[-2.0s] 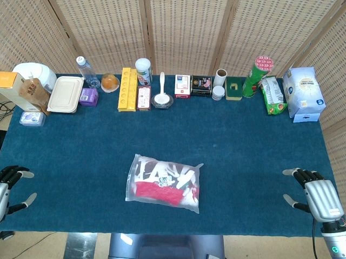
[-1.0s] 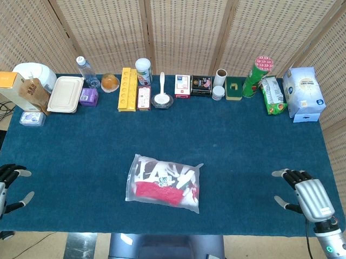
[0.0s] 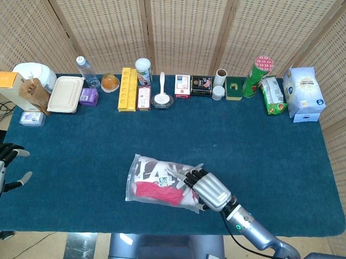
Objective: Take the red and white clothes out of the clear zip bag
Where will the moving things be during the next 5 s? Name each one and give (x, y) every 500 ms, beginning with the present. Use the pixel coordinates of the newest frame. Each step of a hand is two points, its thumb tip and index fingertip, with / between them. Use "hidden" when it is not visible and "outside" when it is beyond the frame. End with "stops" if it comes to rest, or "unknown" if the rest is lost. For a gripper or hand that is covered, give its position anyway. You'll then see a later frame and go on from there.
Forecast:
clear zip bag: (164, 182) (164, 182) (163, 176) (164, 175) (164, 175) (165, 175) (160, 176) (156, 188) (150, 190) stops
red and white clothes: (165, 182) (165, 182) (164, 176) (165, 175) (165, 175) (167, 175) (161, 176) (158, 189) (152, 191) stops
left robot hand: (31, 172)/(29, 154) (30, 172)/(28, 154) (29, 173)/(27, 154) (29, 174)/(27, 155) (24, 175)/(22, 156) (27, 175)/(25, 157) (32, 178)/(31, 160) (54, 174)/(57, 157) (84, 177)/(94, 162) (103, 182)/(113, 170) (115, 185)/(124, 172)
right robot hand: (196, 205)/(174, 174) (178, 200)/(160, 174) (174, 186)/(161, 158) (172, 187)/(157, 162) (167, 184)/(147, 159) (169, 182)/(154, 157) (165, 180)/(151, 162) (167, 191)/(153, 170) (162, 192)/(148, 169) (164, 193)/(151, 169) (165, 193)/(151, 170)

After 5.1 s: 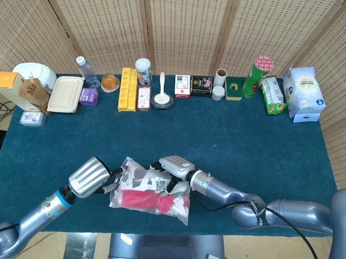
clear zip bag: (151, 191) (151, 192) (150, 193) (150, 192) (151, 190) (152, 188) (157, 185) (159, 178) (163, 173) (165, 171) (167, 171)
red and white clothes: (153, 192) (153, 193) (152, 193) (151, 192) (151, 191) (152, 189) (156, 186) (159, 179) (163, 174) (165, 172) (166, 171)
left robot hand: (117, 185)/(125, 172) (121, 184)/(128, 172) (124, 183)/(131, 174) (127, 182)/(134, 173) (126, 178)/(133, 170) (125, 175)/(130, 166) (128, 173)/(133, 165) (135, 167)/(141, 161) (138, 165)/(144, 158) (139, 163)/(145, 155) (142, 161)/(148, 153)
right robot hand: (165, 194)/(151, 170) (165, 195)/(151, 171) (164, 195)/(150, 170) (164, 193)/(151, 169) (165, 192)/(153, 167) (167, 191)/(155, 166) (170, 189)/(160, 165) (175, 180)/(163, 147) (191, 174)/(175, 139) (206, 182)/(191, 161) (214, 194)/(201, 183)

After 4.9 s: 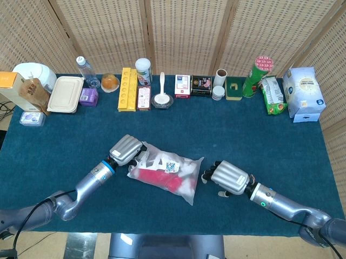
clear zip bag: (167, 171) (169, 170) (170, 170) (171, 170) (170, 171) (169, 171) (168, 172) (165, 173) (165, 172) (170, 171) (181, 167)
red and white clothes: (166, 172) (168, 170) (169, 170) (170, 170) (169, 171) (168, 172) (167, 172) (164, 173) (161, 172) (155, 168) (142, 162)
left robot hand: (141, 161)/(147, 153) (144, 160)/(150, 151) (146, 159)/(152, 150) (147, 159)/(153, 150) (146, 159)/(152, 151) (144, 160)/(150, 152) (143, 161)/(150, 152) (140, 160)/(146, 152) (136, 159)/(142, 151) (128, 158)/(134, 150) (113, 154)/(119, 145)
right robot hand: (219, 194)/(204, 181) (195, 197)/(190, 192) (189, 200)/(182, 196) (184, 202)/(177, 200) (184, 202)/(178, 199) (181, 200)/(175, 198) (180, 201)/(174, 199) (179, 204)/(174, 202) (183, 202)/(178, 200) (191, 197)/(187, 195) (203, 189)/(199, 187)

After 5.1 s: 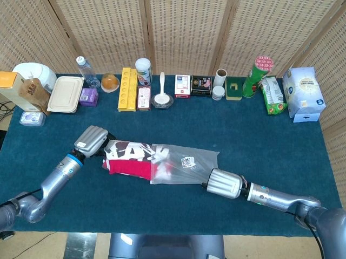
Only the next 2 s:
clear zip bag: (184, 166) (194, 160) (188, 152) stops
red and white clothes: (137, 160) (128, 157) (125, 161) stops
left robot hand: (108, 153)/(114, 143) (99, 150)/(105, 139) (91, 159)/(105, 129) (81, 158)/(86, 119) (59, 166)/(56, 125)
right robot hand: (207, 187)/(202, 185) (218, 178)/(214, 174) (224, 177)/(212, 164) (237, 188)/(218, 159) (248, 179)/(240, 142)

